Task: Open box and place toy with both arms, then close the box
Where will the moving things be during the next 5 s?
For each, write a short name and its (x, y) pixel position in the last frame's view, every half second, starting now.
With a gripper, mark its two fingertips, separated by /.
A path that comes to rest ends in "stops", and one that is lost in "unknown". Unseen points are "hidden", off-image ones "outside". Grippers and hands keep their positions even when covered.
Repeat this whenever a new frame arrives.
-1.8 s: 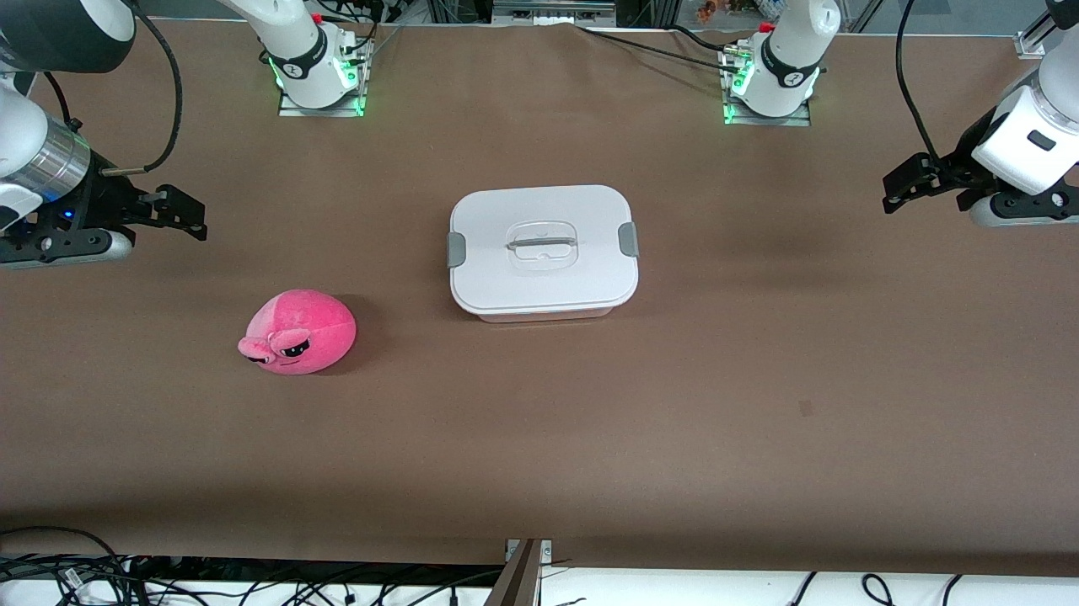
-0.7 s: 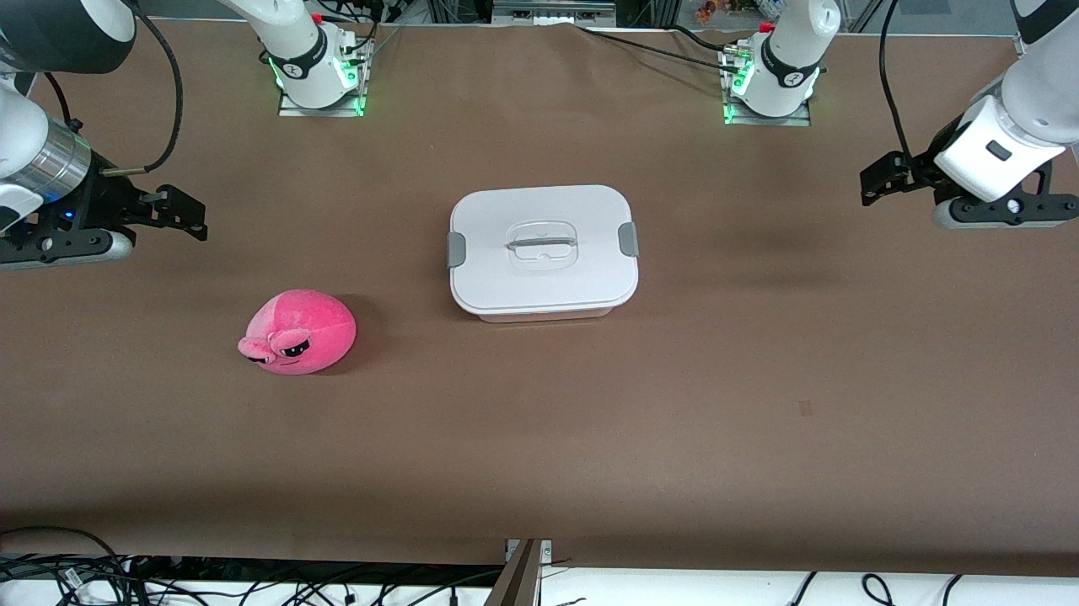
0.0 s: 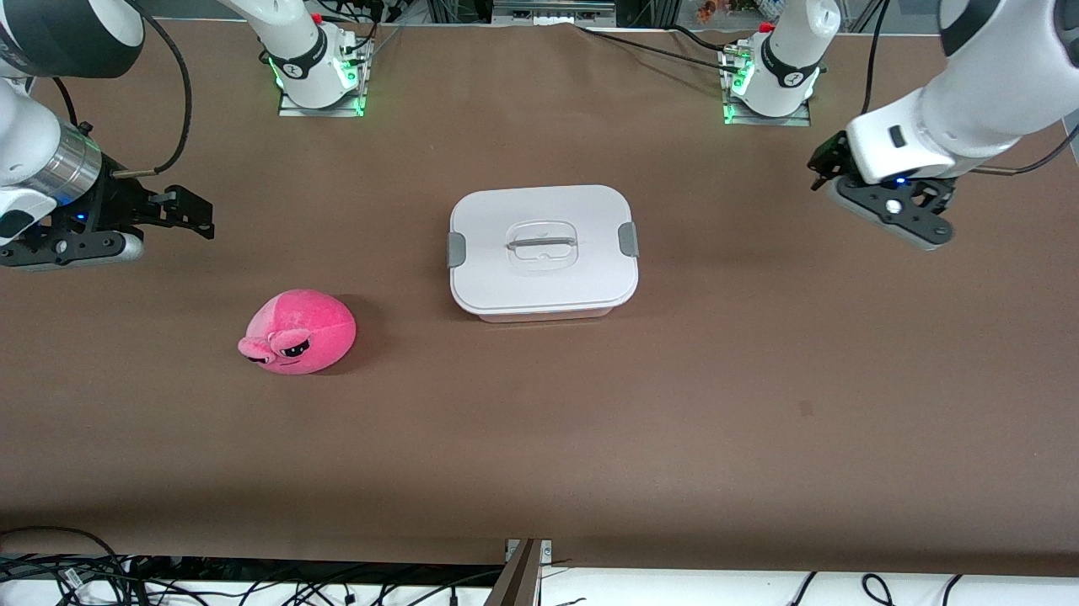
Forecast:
white box lid with grey handle: (543, 247) (543, 247) (543, 247) (543, 247) (543, 247) (543, 246) (538, 224) (655, 170) (762, 170) (787, 192) (809, 214)
pink plush toy: (300, 332) (300, 332) (301, 333) (303, 334) (305, 338) (302, 347) (295, 350) (311, 352) (402, 307) (433, 289) (460, 272)
robot's left gripper: (819, 186)/(879, 217) (675, 182)/(713, 229) (559, 193)/(579, 241) (540, 204)/(552, 247) (546, 228)/(553, 254) (540, 233)/(541, 237) (535, 213)/(536, 216) (639, 156)/(641, 160) (757, 155)/(758, 159) (837, 213)/(837, 218) (836, 245)/(836, 249)
robot's right gripper: (144, 241)/(209, 234) (190, 272)/(248, 265) (255, 319)/(302, 308) (273, 332)/(307, 321) (287, 331)/(291, 330) (279, 341)/(283, 340) (273, 343)/(276, 341) (282, 345)/(285, 341) (388, 296)/(389, 292) (430, 225)/(430, 221) (477, 213)/(476, 210)

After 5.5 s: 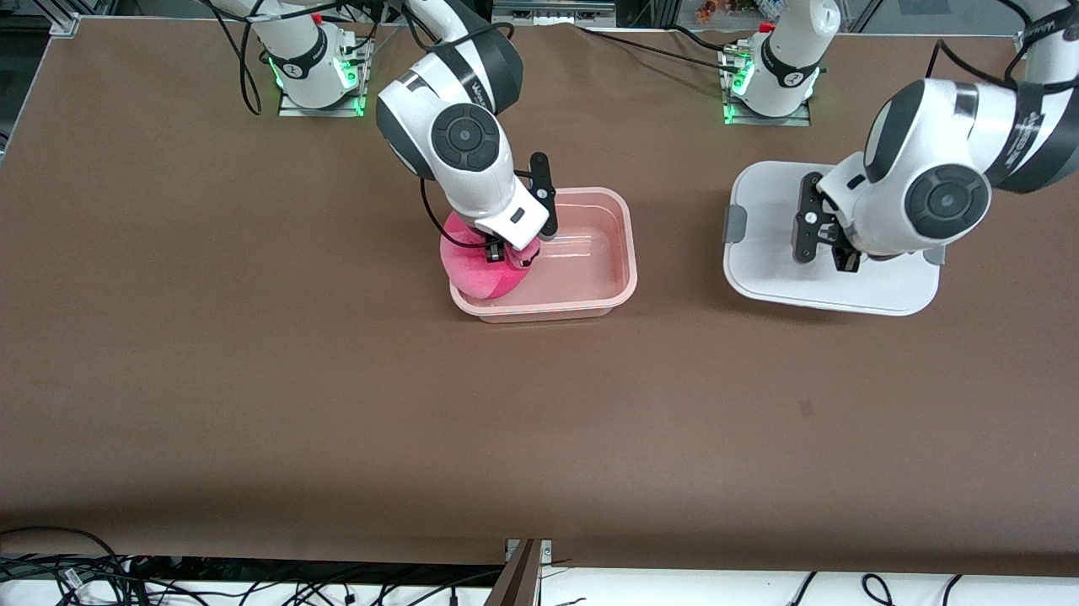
white box lid with grey handle: (833, 237) (828, 226) (823, 216) (813, 219) (806, 216) (721, 219) (650, 225) (600, 236) (551, 247) stops
pink plush toy: (489, 254) (506, 262) (522, 269) (549, 264) (566, 266) (565, 266) (565, 266) hidden hidden hidden hidden
robot's left gripper: (836, 232)/(836, 236) (831, 211)/(830, 215) (826, 211)/(826, 215) (815, 212)/(815, 217) (808, 208)/(807, 212) (746, 198)/(745, 203) (631, 232)/(630, 236) (556, 237)/(556, 241) (550, 236)/(550, 240) stops
robot's right gripper: (496, 240)/(495, 236) (513, 254)/(512, 251) (524, 269)/(523, 257) (560, 284)/(566, 245) (534, 300)/(546, 254) (410, 314)/(442, 264) (243, 278)/(300, 234) (160, 203)/(227, 185) (108, 205)/(173, 191) (121, 187)/(191, 176) (118, 188)/(188, 178)

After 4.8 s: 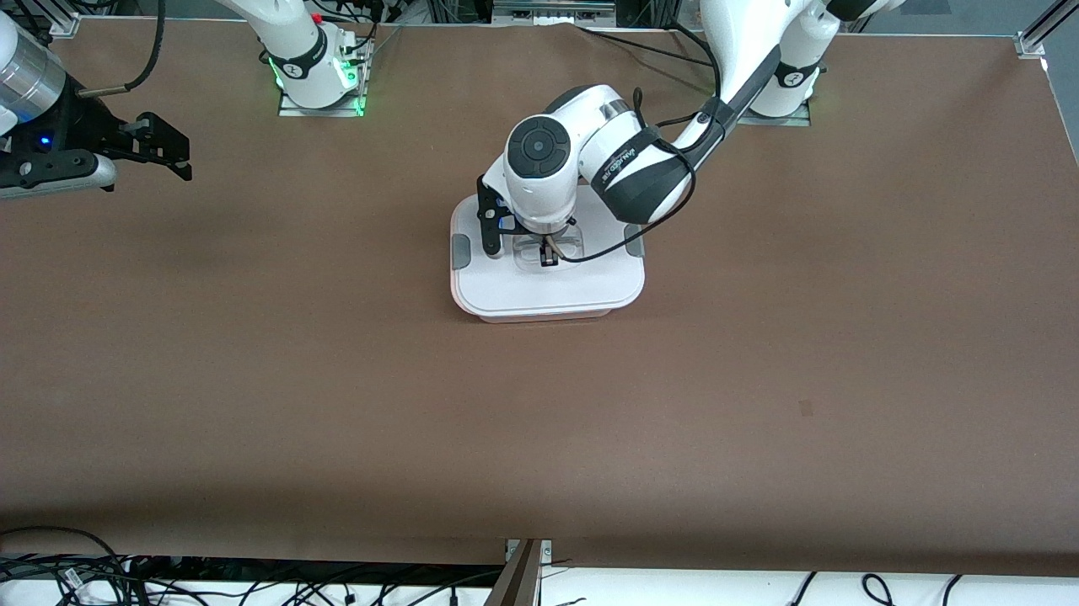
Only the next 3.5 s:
robot's left gripper: (547, 240)/(547, 244) (541, 237)/(542, 241) (542, 240)/(542, 244) (542, 241)/(542, 244) (568, 221)/(574, 251) (776, 211)/(825, 258) (876, 214)/(946, 249) (908, 202)/(981, 217)

